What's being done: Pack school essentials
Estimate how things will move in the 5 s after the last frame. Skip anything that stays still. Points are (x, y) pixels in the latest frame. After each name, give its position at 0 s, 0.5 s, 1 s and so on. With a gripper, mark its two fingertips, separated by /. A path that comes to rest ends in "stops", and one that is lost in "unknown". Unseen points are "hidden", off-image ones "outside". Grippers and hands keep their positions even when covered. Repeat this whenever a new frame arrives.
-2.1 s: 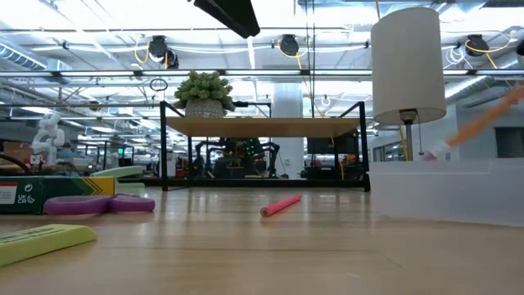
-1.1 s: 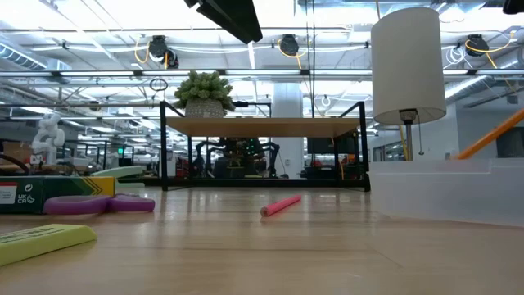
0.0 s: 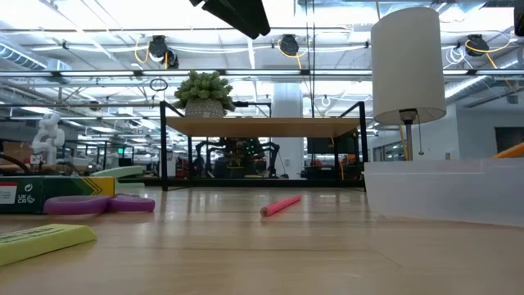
pink pencil: (281, 205) (281, 205) (281, 205) (281, 205) (281, 205) (281, 205) (281, 205) (281, 205) (290, 206) (292, 205) (294, 203)
robot's left gripper: (258, 37)/(268, 34) (259, 36)/(270, 33) (260, 36)/(271, 32) (241, 68)/(253, 63) (248, 80)/(265, 69) (272, 138)/(292, 140) (274, 160)/(303, 164) (272, 194)/(305, 201) (280, 209)/(301, 213) (273, 214)/(283, 217) (272, 213)/(274, 214)
robot's right gripper: outside outside outside (512, 72)/(490, 87) (472, 73)/(456, 80) (465, 71)/(450, 77) (465, 71)/(450, 77) (465, 71)/(450, 77) (466, 71)/(449, 78) (466, 66)/(448, 74) (466, 67)/(448, 74)

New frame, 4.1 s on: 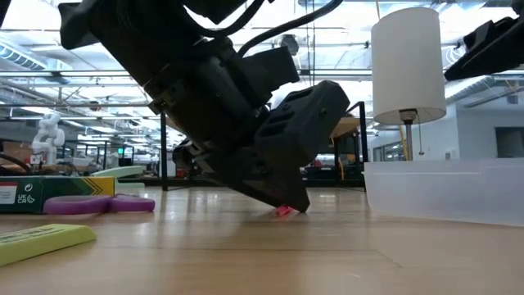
pink pencil: (292, 206) (293, 204) (294, 203) (289, 202) (280, 197) (290, 160) (304, 106) (340, 84) (374, 61) (396, 31) (430, 26)
robot's left gripper: (280, 210)/(299, 214) (274, 214)/(281, 216) (271, 212)/(274, 213) (272, 207)/(275, 208) (267, 195)/(270, 196) (272, 156)/(275, 156) (284, 101)/(286, 101) (312, 83)/(313, 83) (339, 67)/(340, 66) (357, 42)/(358, 42) (407, 27)/(408, 26)
robot's right gripper: (466, 69)/(448, 76) (466, 66)/(448, 74) (466, 67)/(448, 74) (466, 67)/(448, 74) (466, 67)/(448, 74) (466, 67)/(448, 74) (466, 63)/(448, 71) (469, 38)/(450, 51) (460, 19)/(440, 31) outside/(437, 4) outside

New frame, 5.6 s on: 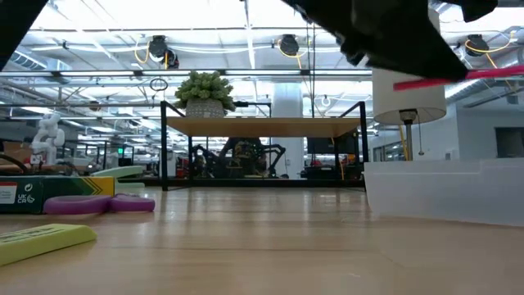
robot's left gripper: (459, 73)/(461, 72) (468, 117)/(471, 116) (469, 158)/(473, 159) (461, 164)/(471, 165) (452, 144)/(465, 144) (379, 77)/(388, 73) (245, 100)/(239, 97) (100, 129)/(64, 130) (79, 184)/(12, 198) (83, 201)/(28, 218) (81, 186)/(31, 197)

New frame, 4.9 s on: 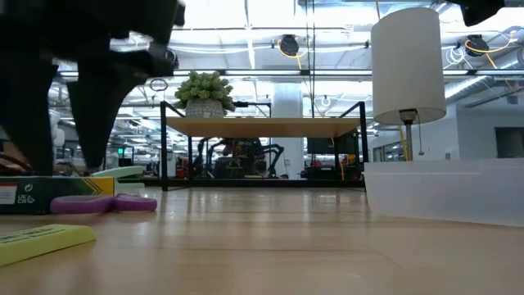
purple-handled scissors: (103, 203) (103, 203) (109, 201) (157, 186) (236, 134) (272, 110) (308, 87) (305, 88) (305, 86) (311, 83) (320, 79)
green and yellow crayon box: (54, 195) (54, 195) (48, 195) (30, 195) stops
robot's left gripper: (94, 169)/(47, 178) (76, 209)/(27, 225) (89, 217)/(80, 220) (152, 193)/(147, 196) (244, 104)/(242, 104) (318, 41)/(318, 40) (323, 39)/(323, 37) (325, 34)/(325, 32) (324, 30)/(324, 28) (333, 9)/(333, 6) (331, 17)/(331, 15)
robot's right gripper: outside outside outside outside outside (425, 2)/(409, 10) (372, 33)/(352, 30) (349, 61)/(334, 53) (348, 53)/(331, 44) (344, 46)/(328, 40) (342, 52)/(340, 52)

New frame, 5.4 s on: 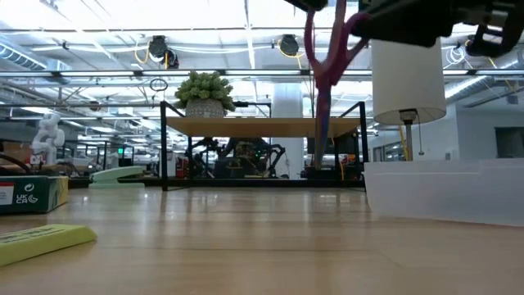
purple-handled scissors: (327, 77) (350, 37) (373, 0) (378, 0) hidden hidden (360, 3) (330, 12) (324, 18) (334, 26) (338, 36)
robot's left gripper: (316, 9)/(323, 7) outside outside (345, 24)/(375, 9) (354, 14)/(371, 6) (354, 13)/(356, 12) (308, 24)/(308, 24) (273, 44)/(273, 44) (256, 53)/(256, 53) (256, 35)/(256, 35) (261, 36)/(261, 36)
robot's right gripper: (352, 29)/(350, 28) outside outside outside outside outside outside outside/(399, 7) outside outside (377, 36)/(370, 43)

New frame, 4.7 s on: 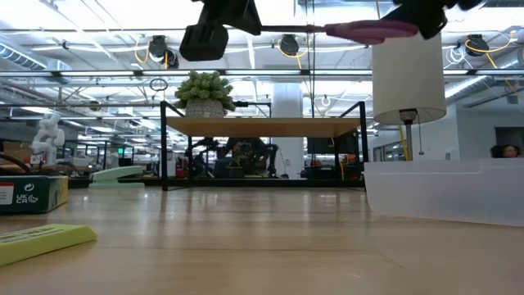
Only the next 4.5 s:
purple-handled scissors: (338, 30) (338, 41) (339, 51) (349, 56) (367, 58) (397, 58) (445, 70) (488, 120) (508, 160) hidden
robot's left gripper: (260, 31)/(260, 31) (262, 40)/(262, 40) (267, 39)/(267, 39) (270, 35)/(270, 38) (276, 25)/(274, 50) (247, 39)/(254, 64) (242, 53)/(252, 73) (242, 58)/(255, 76) stops
robot's right gripper: outside/(383, 21) (370, 54)/(363, 57) (362, 66)/(358, 67) (363, 69)/(360, 71) (373, 65)/(370, 67) (433, 72)/(427, 78) outside/(514, 66) outside outside outside

